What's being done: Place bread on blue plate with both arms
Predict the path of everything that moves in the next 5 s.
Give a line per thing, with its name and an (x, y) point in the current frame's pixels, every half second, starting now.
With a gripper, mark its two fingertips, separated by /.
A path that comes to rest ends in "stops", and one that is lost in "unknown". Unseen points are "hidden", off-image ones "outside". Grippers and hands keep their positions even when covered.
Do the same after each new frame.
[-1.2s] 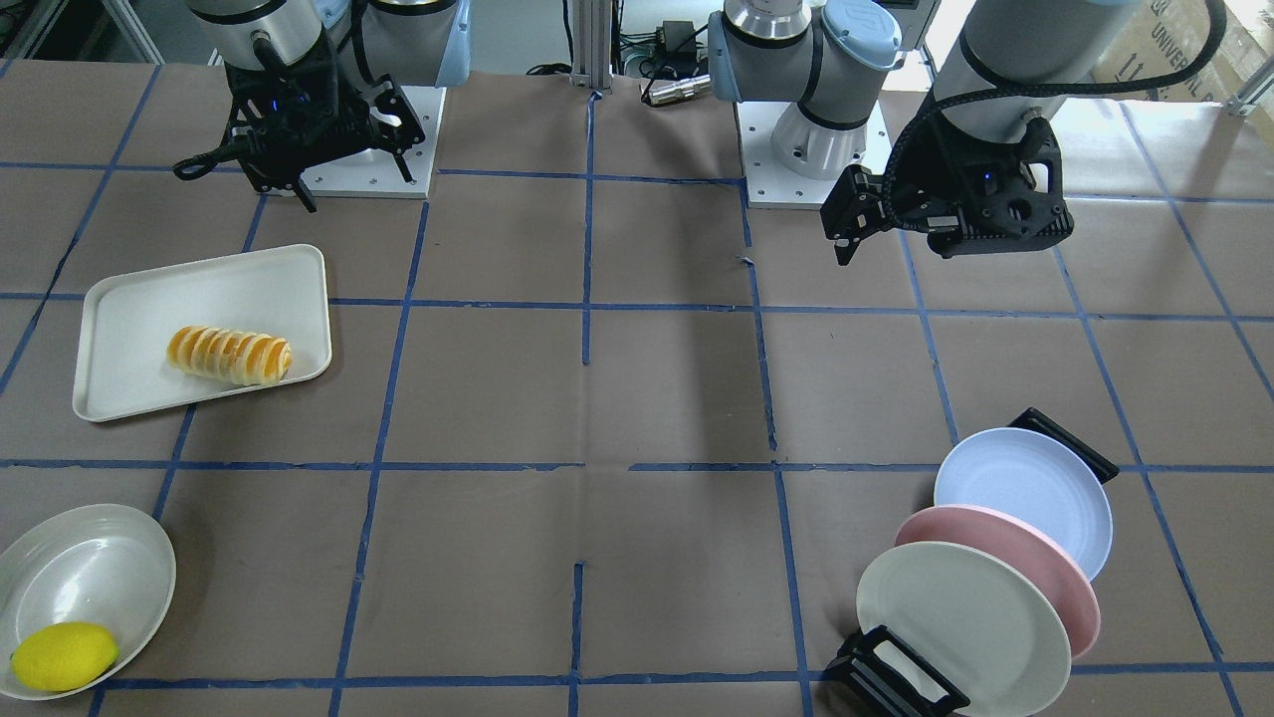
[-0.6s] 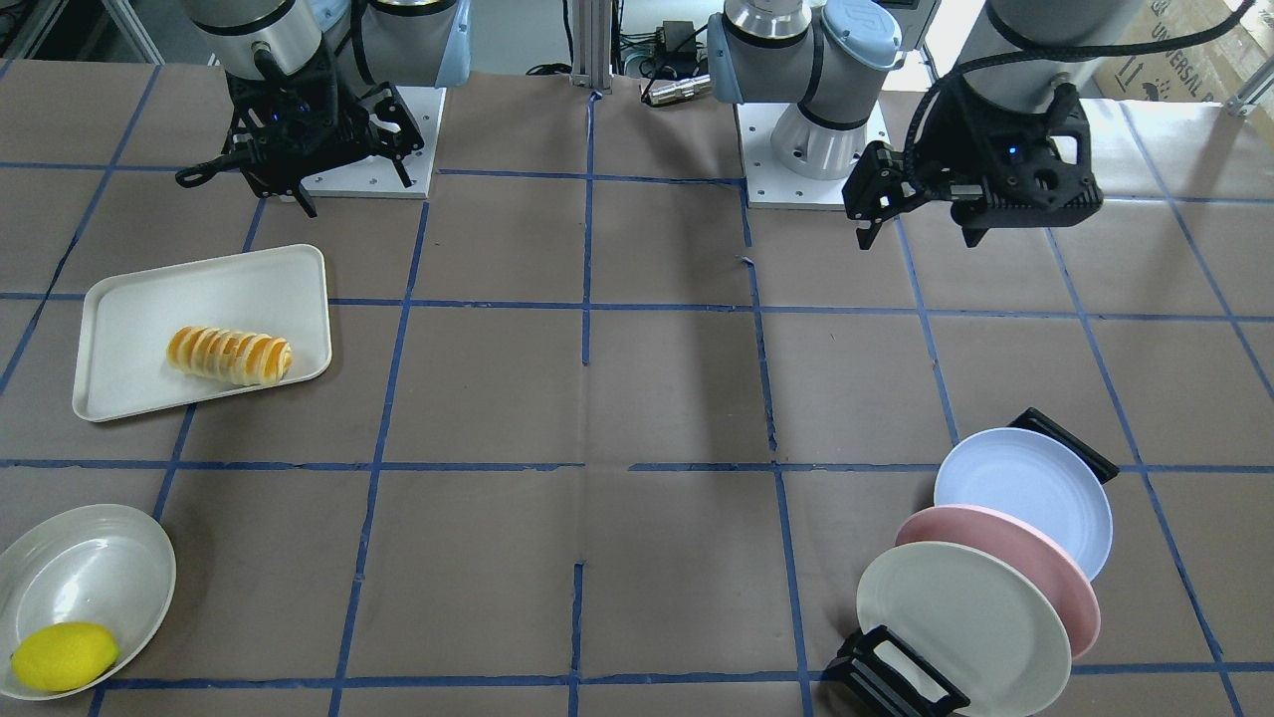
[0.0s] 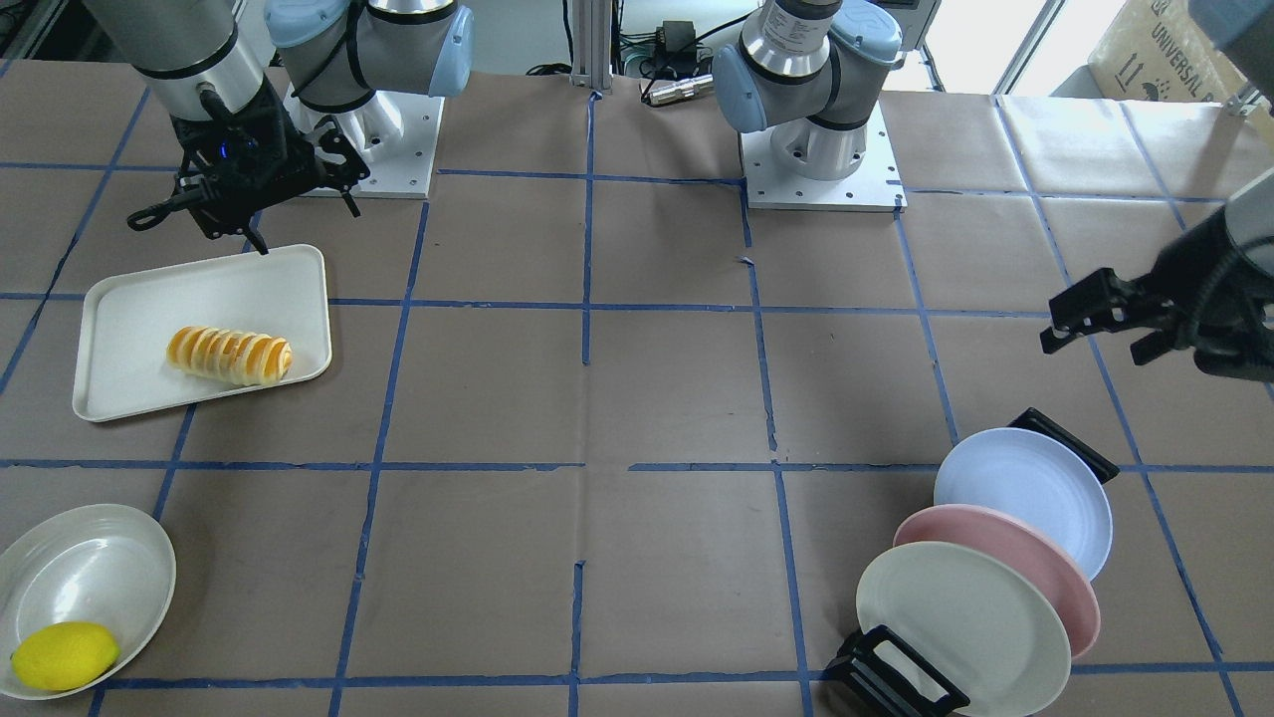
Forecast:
striped bread roll: (229, 354) (229, 354) (229, 354) (231, 346) (233, 335) (247, 317) (290, 284) (333, 250) (354, 233) stops
blue plate: (1023, 504) (1023, 504) (1023, 504) (1022, 502) (1020, 500) (1020, 490) (1023, 460) (1026, 431) (953, 396) (807, 369) (676, 441)
robot's left gripper: (1128, 357)/(1044, 347) (1172, 470)/(1104, 449) (1151, 524)/(1093, 505) (1106, 538)/(1058, 522) (1080, 525)/(1059, 518) (1095, 527)/(1088, 525) (1106, 521)/(1103, 520) (1121, 474)/(1118, 473) (1057, 401)/(1053, 400) (885, 382)/(881, 381) (716, 467)/(711, 466)
robot's right gripper: (352, 216)/(268, 249) (265, 278)/(189, 313) (256, 320)/(190, 359) (246, 342)/(189, 375) (230, 334)/(210, 343) (238, 287)/(225, 291) (305, 229)/(294, 232) (342, 210)/(325, 213) stops

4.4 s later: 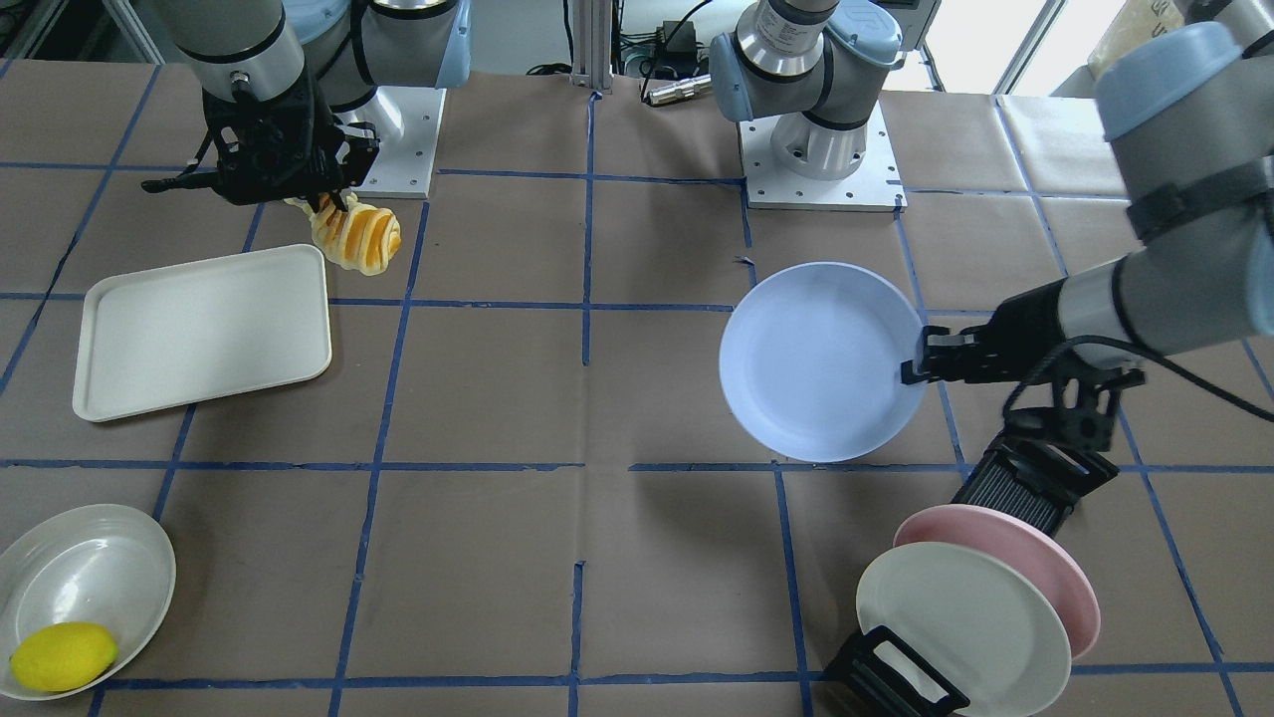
striped bread roll: (354, 233) (354, 235) (357, 245) (367, 270) (450, 367) (569, 500) stops
blue plate: (822, 361) (691, 433) (598, 480) (582, 476) stops
robot's left gripper: (907, 377)/(903, 376) (727, 458)/(723, 457) (673, 489)/(669, 489) (664, 476)/(640, 474) (741, 450)/(671, 449) (865, 366)/(779, 363) (920, 307)/(823, 305) (922, 296)/(824, 293) (937, 285)/(839, 284) (942, 285)/(844, 284) (946, 277)/(848, 277)
robot's right gripper: (343, 210)/(326, 214) (344, 212)/(326, 215) (345, 213)/(326, 217) (380, 270)/(360, 275) (484, 371)/(464, 379) (556, 462)/(535, 472) (589, 476)/(551, 495) (583, 456)/(508, 491) (432, 373)/(343, 404) (304, 208)/(207, 228) (326, 172)/(233, 194)

